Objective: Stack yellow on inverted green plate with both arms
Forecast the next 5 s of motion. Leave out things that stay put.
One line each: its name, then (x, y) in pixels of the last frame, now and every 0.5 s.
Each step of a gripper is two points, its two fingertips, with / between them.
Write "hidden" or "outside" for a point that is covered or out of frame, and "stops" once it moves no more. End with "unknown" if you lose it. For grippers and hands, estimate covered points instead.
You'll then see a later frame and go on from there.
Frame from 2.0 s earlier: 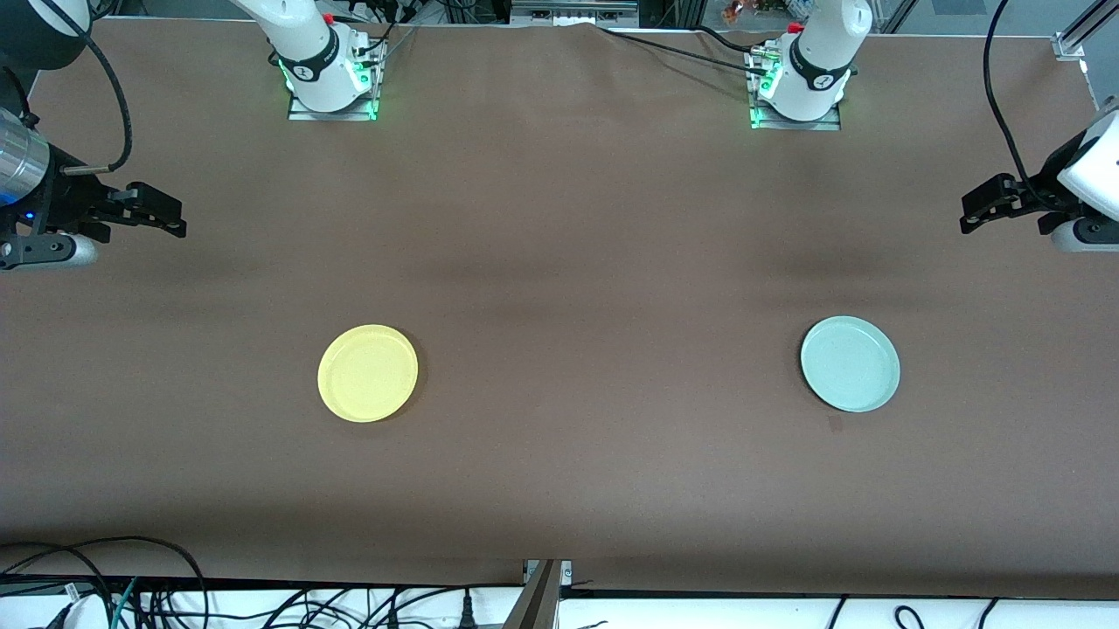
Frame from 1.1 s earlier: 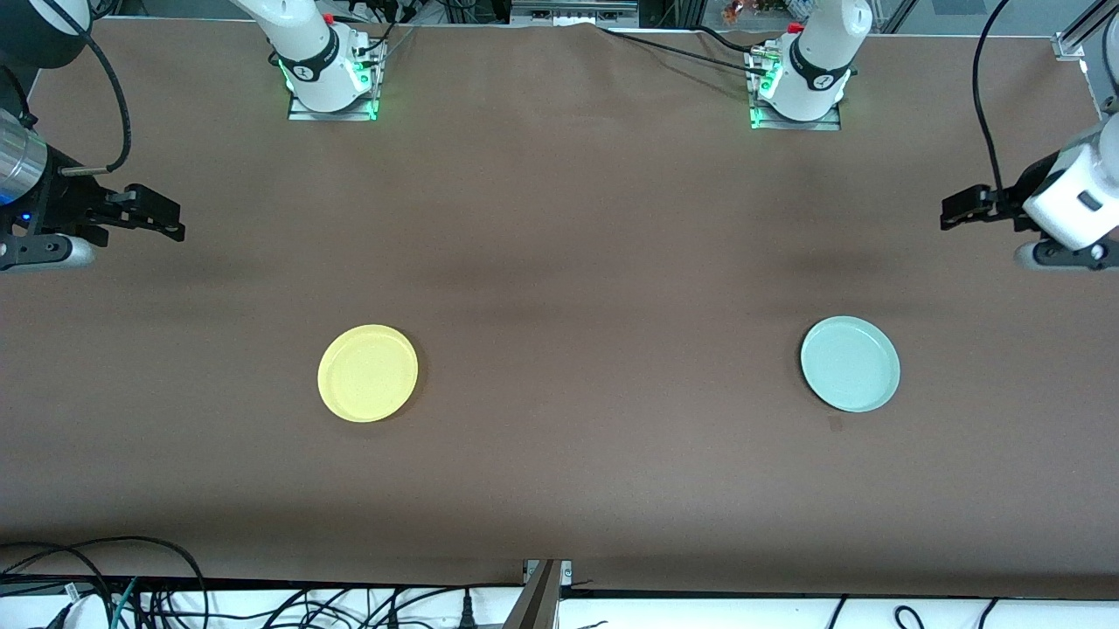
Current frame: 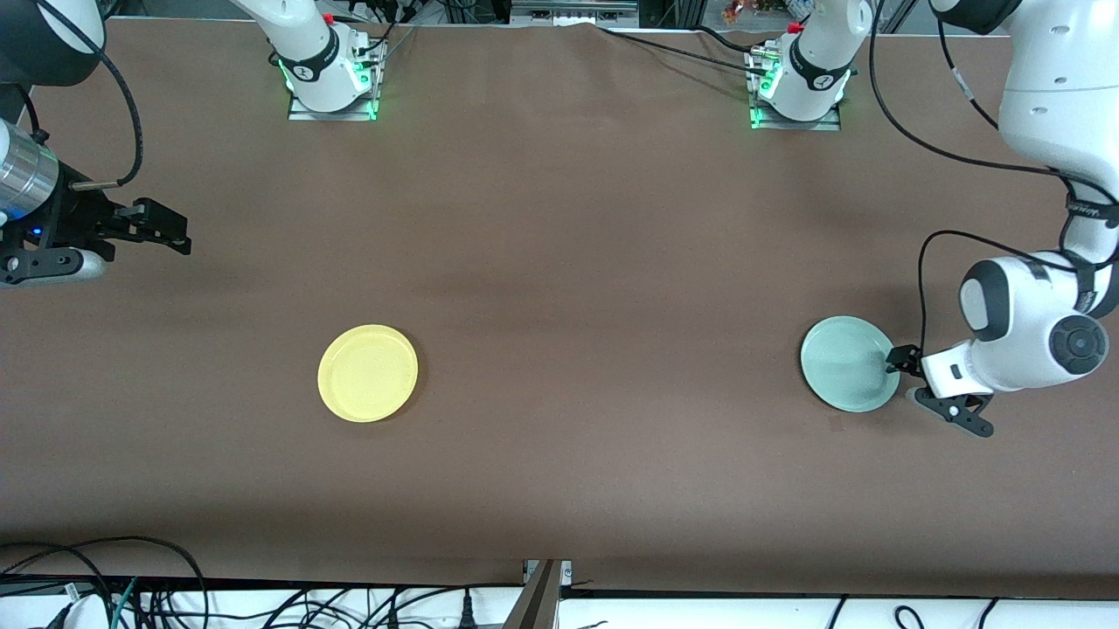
pale green plate: (850, 363) (850, 363) (851, 363) (841, 365) (876, 377) (811, 369) (744, 352) (712, 340) (685, 328) (682, 337) hidden
robot's left gripper: (891, 369)/(935, 393) (881, 373)/(904, 387) (891, 385)/(894, 387) (890, 395)/(891, 396) (906, 412)/(907, 414) (831, 391)/(833, 392) (750, 354)/(751, 354) (712, 333)/(712, 333) (658, 314)/(665, 316) (569, 301)/(611, 307) (668, 350)/(726, 344)
robot's right gripper: (115, 254)/(185, 248) (114, 254)/(183, 248) (117, 255)/(185, 248) (117, 255)/(185, 248) (113, 254)/(181, 248) (109, 254)/(177, 249) (117, 274)/(184, 269) (124, 288)/(190, 283) (131, 296)/(196, 292) (166, 325)/(227, 321) (235, 377)/(289, 371)

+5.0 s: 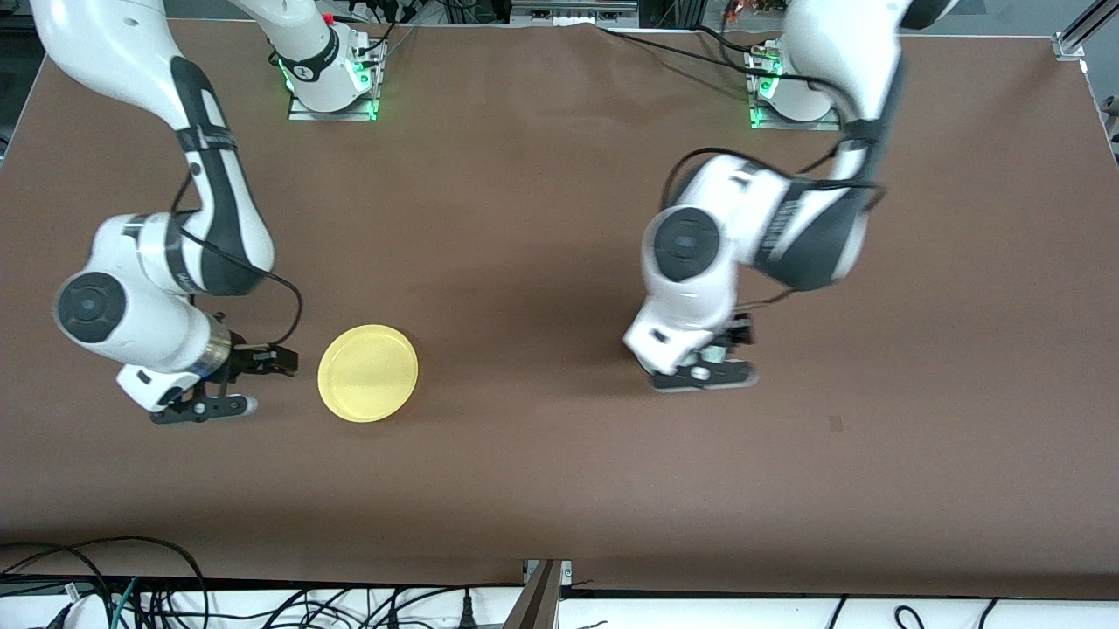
yellow plate: (367, 372) (367, 372) (367, 372) (367, 374) (378, 380) (434, 381) (571, 346) (651, 310) (672, 311) (682, 328) (681, 332)
robot's left gripper: (668, 350)/(726, 344) (821, 328)/(889, 330) (863, 260)/(932, 266) (934, 236)/(1010, 236) (952, 231)/(1023, 229) (946, 231)/(1017, 229) stops
robot's right gripper: (235, 377)/(289, 371) (280, 393)/(323, 389) (298, 390)/(328, 388) (312, 387)/(327, 386) (319, 382)/(323, 382) (378, 384)/(379, 384) (524, 341)/(525, 341) (608, 296)/(610, 296) (628, 304)/(629, 304) (638, 321)/(639, 321) (630, 322)/(641, 324)

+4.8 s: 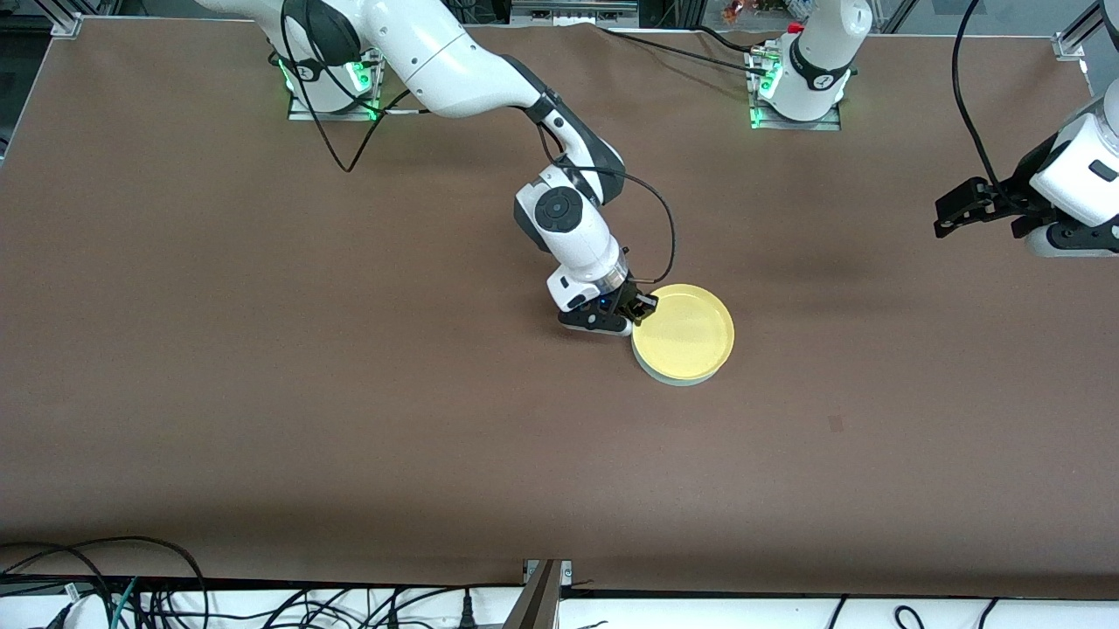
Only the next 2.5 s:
robot's right gripper: (637, 321)/(638, 321) (617, 330)/(647, 334) (508, 339)/(560, 352) (313, 274)/(372, 288) (187, 190)/(249, 199) (154, 172)/(223, 176)

